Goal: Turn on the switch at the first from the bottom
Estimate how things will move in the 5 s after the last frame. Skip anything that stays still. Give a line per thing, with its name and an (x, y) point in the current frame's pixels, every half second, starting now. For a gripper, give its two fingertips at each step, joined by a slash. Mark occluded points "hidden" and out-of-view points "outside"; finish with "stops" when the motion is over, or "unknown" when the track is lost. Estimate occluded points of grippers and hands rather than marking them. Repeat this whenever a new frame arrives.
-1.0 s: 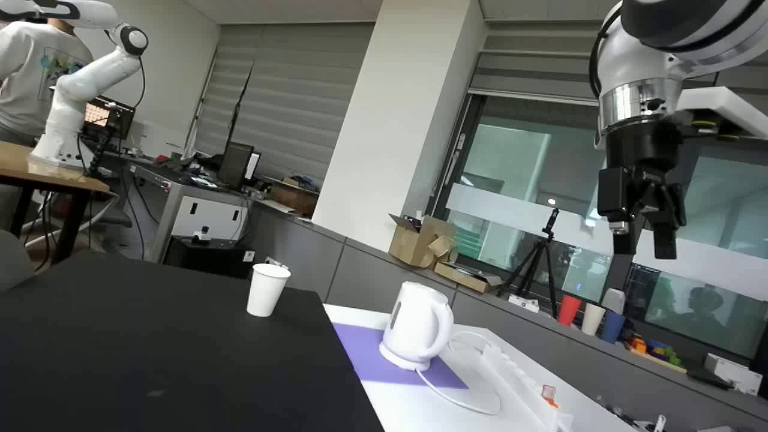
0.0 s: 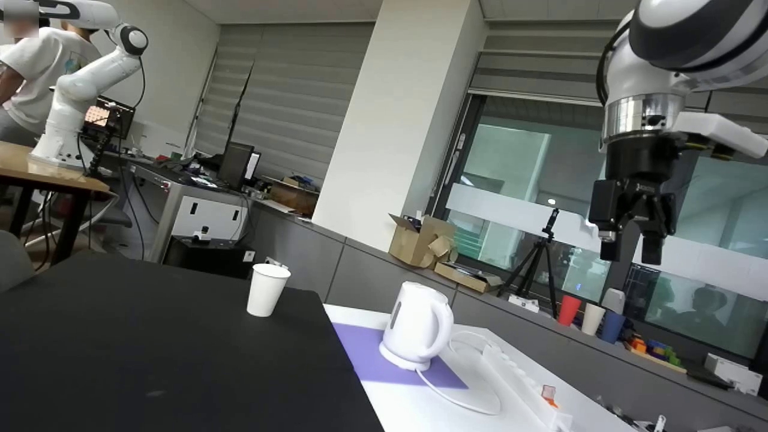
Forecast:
gripper: (648, 262)/(612, 259) (653, 297)/(626, 294) (640, 323)/(635, 323) (636, 325)/(634, 325) (629, 322)/(628, 322) (582, 322)/(581, 322) (549, 346)/(549, 346) (543, 374)/(542, 374) (558, 393)/(558, 393) (568, 402)/(568, 402) (568, 402)/(568, 402)

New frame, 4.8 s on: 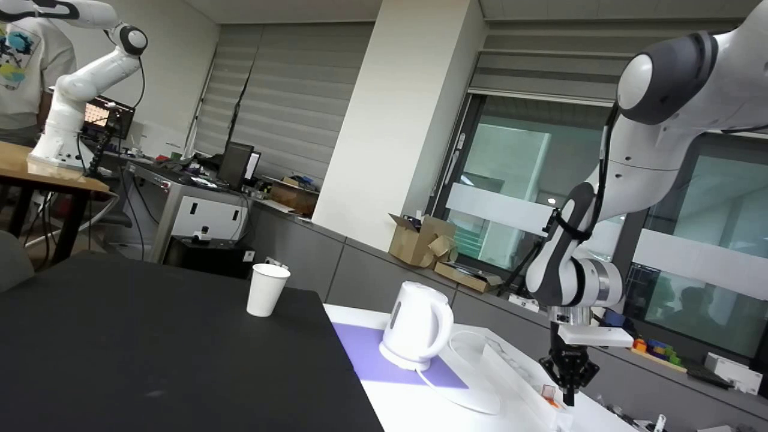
gripper: (569, 403)/(569, 403) (565, 403)/(565, 403) (555, 400)/(555, 400) (552, 401)/(552, 401) (554, 403)/(553, 403) (555, 403)/(555, 403) (568, 409)/(568, 409) (571, 409)/(570, 409) (556, 386)/(556, 386) (553, 327)/(550, 326) (560, 306)/(539, 304)

